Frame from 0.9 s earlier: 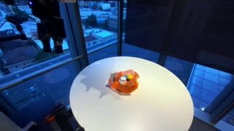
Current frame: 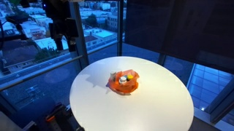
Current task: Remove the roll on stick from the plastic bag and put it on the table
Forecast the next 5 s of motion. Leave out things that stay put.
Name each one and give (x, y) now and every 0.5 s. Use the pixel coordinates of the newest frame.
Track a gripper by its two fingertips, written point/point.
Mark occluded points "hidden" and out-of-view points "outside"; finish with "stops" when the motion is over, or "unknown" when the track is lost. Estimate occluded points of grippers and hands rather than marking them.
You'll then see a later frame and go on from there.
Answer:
gripper: (71, 52)/(61, 51) (96, 51)/(84, 49) (109, 53)/(98, 51) (112, 57)/(103, 53) (112, 57)/(102, 54) (113, 63)/(104, 59) (116, 70)/(107, 65) (119, 72)/(110, 67) (119, 74)/(110, 69) (114, 74)/(109, 71) (114, 72)/(111, 70)

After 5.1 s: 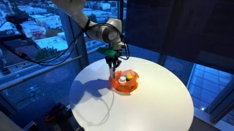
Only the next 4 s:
white roll-on stick: (112, 74) (110, 66) (103, 64) (100, 72) (100, 76) stops
gripper: (114, 71)/(111, 70) (112, 63)/(108, 61) (105, 60)/(101, 59) (102, 68)/(98, 67) (102, 72)/(98, 71) (103, 70)/(94, 68) (103, 62)/(93, 59) (107, 52)/(98, 50) unknown

